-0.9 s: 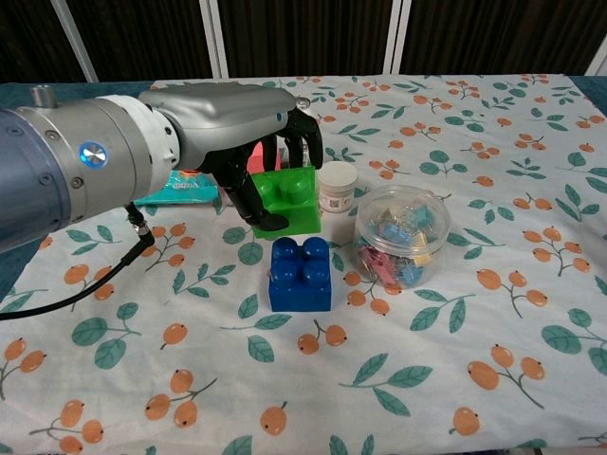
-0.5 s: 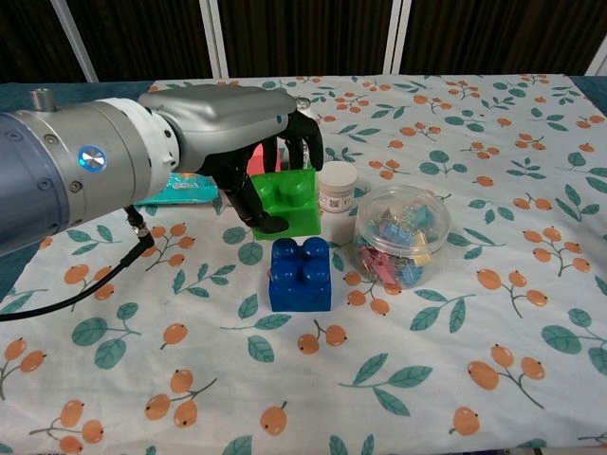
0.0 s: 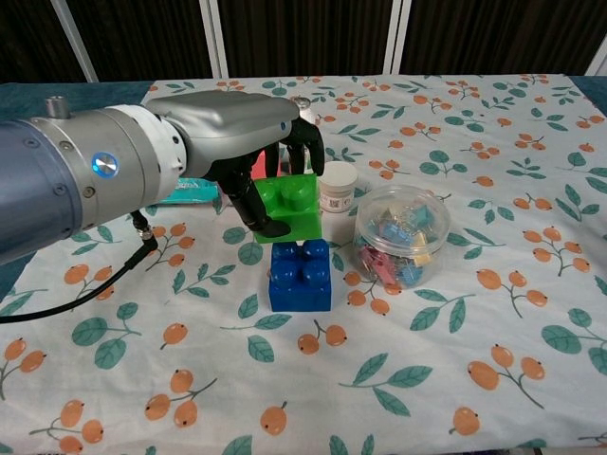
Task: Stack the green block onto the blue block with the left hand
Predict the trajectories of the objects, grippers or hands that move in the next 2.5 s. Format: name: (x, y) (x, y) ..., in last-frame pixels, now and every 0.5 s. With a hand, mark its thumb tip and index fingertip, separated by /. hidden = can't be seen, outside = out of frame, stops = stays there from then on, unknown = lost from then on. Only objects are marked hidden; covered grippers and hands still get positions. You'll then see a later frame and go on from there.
green block: (287, 209) (291, 217) (296, 232) (298, 240) stops
left robot hand: (285, 229)/(319, 173) (290, 236)/(321, 182) (296, 252)/(325, 198) (299, 260)/(327, 206) (283, 256)/(325, 174) (204, 241)/(264, 128)

